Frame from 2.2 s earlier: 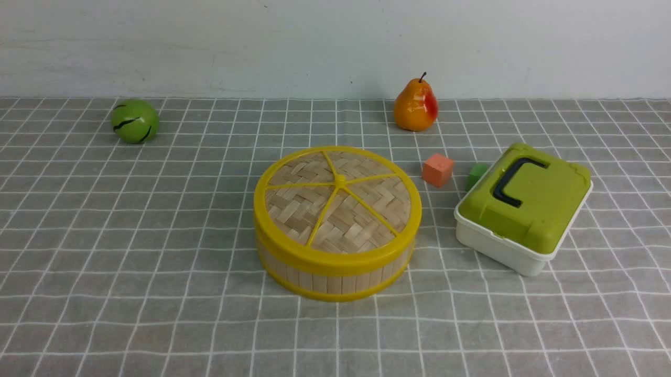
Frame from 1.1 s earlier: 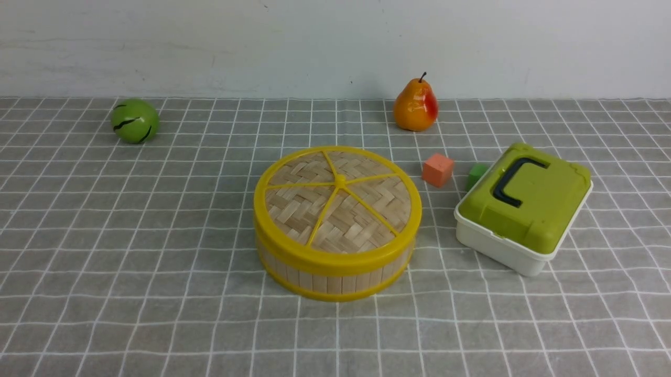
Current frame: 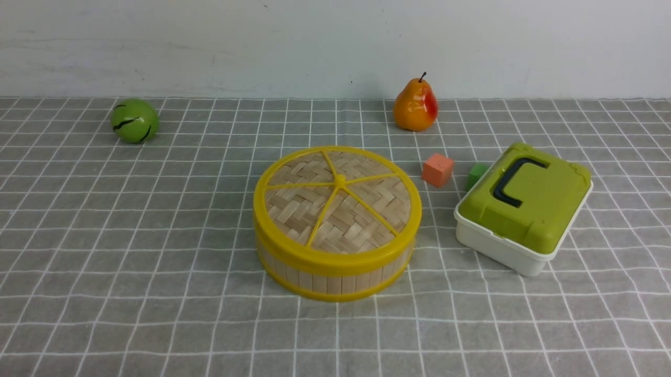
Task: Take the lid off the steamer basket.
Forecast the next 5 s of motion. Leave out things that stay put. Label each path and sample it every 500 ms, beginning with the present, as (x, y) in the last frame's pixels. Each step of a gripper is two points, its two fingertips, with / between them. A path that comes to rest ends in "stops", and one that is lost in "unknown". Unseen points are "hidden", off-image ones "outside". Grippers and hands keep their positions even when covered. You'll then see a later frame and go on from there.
woven bamboo steamer lid with yellow rim: (338, 207) (338, 207) (338, 207) (338, 207) (338, 207) (338, 207) (338, 207) (338, 207) (297, 134) (176, 81) (130, 143)
robot's left gripper: outside outside outside (92, 55)/(92, 55) (326, 140)/(326, 140) (332, 169)/(350, 177) (335, 179)/(351, 186) (335, 181)/(344, 184) (305, 95)/(315, 98) (148, 4)/(161, 5) (125, 157)/(135, 156)

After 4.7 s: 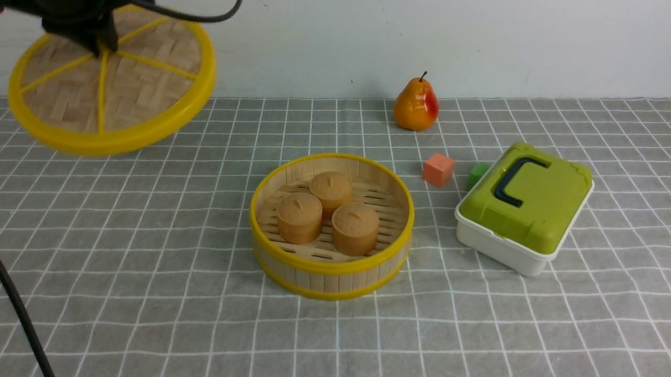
woven bamboo steamer lid with yellow rim: (111, 78) (142, 186) (155, 231) (157, 234) stops
robot's left gripper: (99, 45)/(111, 45) (134, 195)/(144, 193) (145, 208)/(164, 204) outside outside outside outside outside stops

